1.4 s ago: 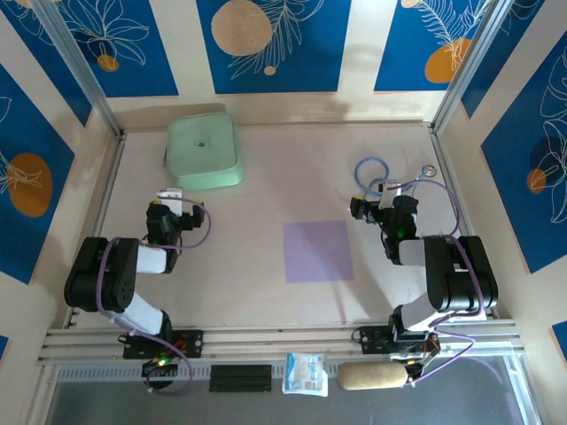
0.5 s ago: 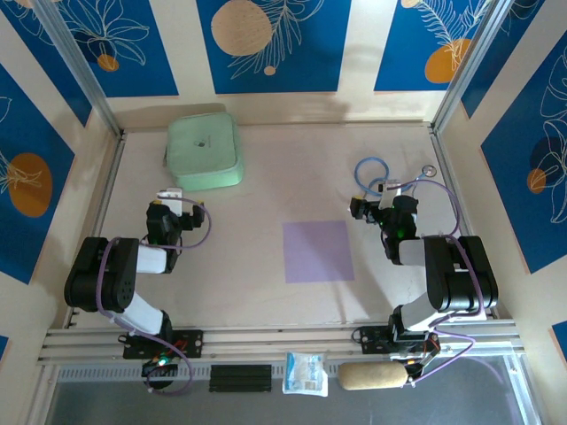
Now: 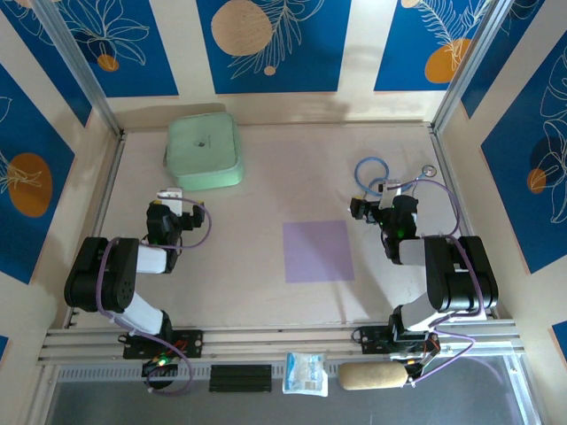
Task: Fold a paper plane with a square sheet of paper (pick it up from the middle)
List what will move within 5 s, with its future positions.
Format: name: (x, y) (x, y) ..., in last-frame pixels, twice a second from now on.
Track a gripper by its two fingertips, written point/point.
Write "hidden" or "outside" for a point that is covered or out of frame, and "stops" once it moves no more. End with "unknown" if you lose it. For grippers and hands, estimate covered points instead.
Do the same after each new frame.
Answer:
purple square sheet of paper: (317, 251) (317, 251) (317, 251) (311, 249) (282, 239) (265, 233) stops
robot's left gripper: (167, 201)/(197, 202) (147, 186)/(180, 180) (167, 201)/(194, 190) (175, 205)/(199, 193) (176, 210)/(200, 195) (201, 217)/(227, 206) (247, 220)/(274, 222) (252, 227)/(275, 232) (255, 230)/(277, 235) stops
robot's right gripper: (358, 198)/(386, 197) (357, 164)/(386, 169) (308, 219)/(334, 225) (296, 241)/(324, 249) (259, 219)/(283, 233) (273, 196)/(298, 211) (324, 197)/(349, 211) stops

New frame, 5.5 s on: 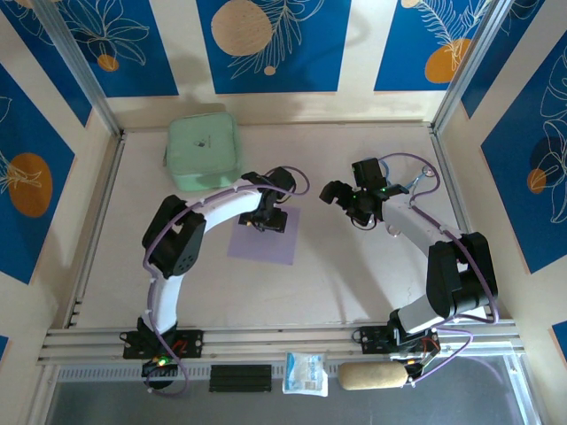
purple square sheet of paper: (265, 233) (265, 233) (264, 232) (264, 231) (265, 232) (266, 232) (273, 228) (279, 223) (279, 227) (277, 231) (276, 230)
robot's left gripper: (251, 223)/(275, 228) (254, 230)/(277, 235) (256, 231)/(276, 235) (255, 230)/(275, 234) (248, 231)/(274, 233) (251, 239)/(274, 241) (262, 239)/(272, 240) (277, 225)/(283, 222) (269, 237)/(274, 234) (265, 240)/(272, 236) (253, 237)/(272, 230)
robot's right gripper: (327, 198)/(352, 213) (328, 199)/(352, 215) (328, 199)/(353, 215) (328, 200)/(353, 216) (328, 200)/(353, 216) (328, 200)/(353, 216) (326, 198)/(350, 214) (313, 194)/(329, 207) (295, 220)/(300, 223) (291, 233)/(293, 234) (291, 232)/(293, 234)

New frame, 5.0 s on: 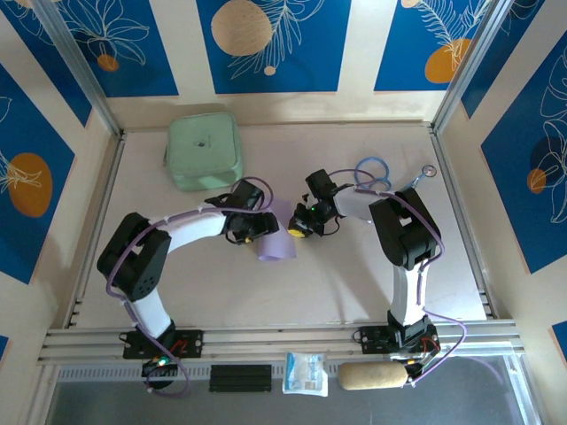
purple square sheet of paper: (276, 230) (273, 231) (267, 231) (264, 231) stops
robot's left gripper: (253, 236)/(273, 229) (255, 235)/(275, 232) (248, 234)/(267, 231) (248, 234)/(261, 232) (246, 236)/(260, 236) stops
robot's right gripper: (291, 232)/(293, 234) (291, 223)/(297, 227) (297, 216)/(303, 220) (297, 217)/(303, 221) (297, 217)/(303, 221) (296, 218)/(302, 222) (296, 218)/(302, 222) (292, 222)/(298, 226) (279, 228)/(285, 232) (274, 225)/(279, 228) (272, 228)/(276, 230)

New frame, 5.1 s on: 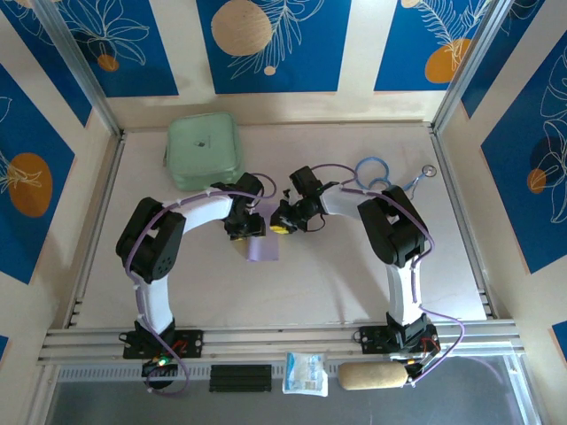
robot's left gripper: (245, 239)/(260, 237) (245, 239)/(261, 237) (245, 239)/(261, 237) (245, 238)/(261, 236) (246, 218)/(261, 215) (266, 226)/(269, 225) (263, 232)/(264, 231) (258, 235)/(259, 235) (254, 235)/(255, 235) (242, 231)/(244, 230) (257, 238)/(258, 238)

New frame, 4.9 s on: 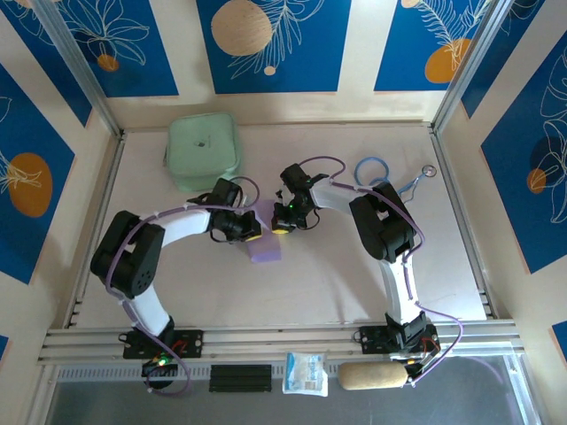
robot's left gripper: (259, 235)/(260, 234) (248, 246)/(249, 246) (254, 238)/(255, 238) (254, 253)/(254, 253) (249, 250)/(249, 250) (255, 261)/(255, 261) (251, 249)/(251, 249) (260, 231)/(260, 231) (249, 231)/(249, 231) (255, 223)/(255, 223) (253, 224)/(254, 224)

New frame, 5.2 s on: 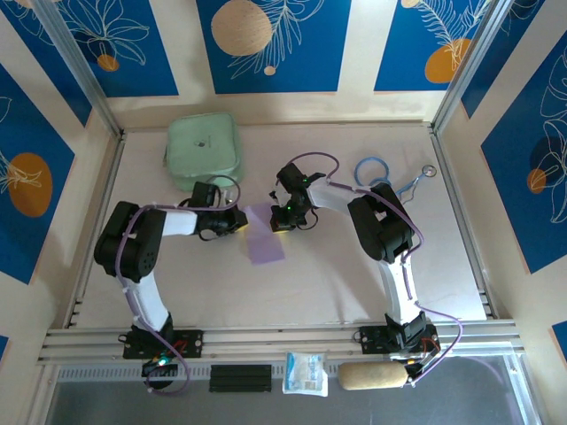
purple square sheet of paper: (263, 234) (263, 233) (263, 234) (265, 234) (267, 234) (269, 234) (272, 233) (276, 232) stops
robot's left gripper: (247, 223)/(247, 223) (247, 215)/(248, 214) (249, 215)/(249, 214) (229, 212)/(230, 211) (247, 213)/(248, 212) (237, 216)/(238, 215) (253, 215)/(253, 215) (260, 221)/(260, 221) stops
robot's right gripper: (278, 232)/(278, 232) (278, 232)/(278, 232) (278, 232)/(278, 232) (279, 231)/(279, 231) (281, 231)/(281, 231) (283, 230)/(283, 230) (286, 228)/(286, 228) (286, 224)/(287, 224) (272, 232)/(272, 232) (266, 239)/(267, 239) (266, 245)/(266, 245)

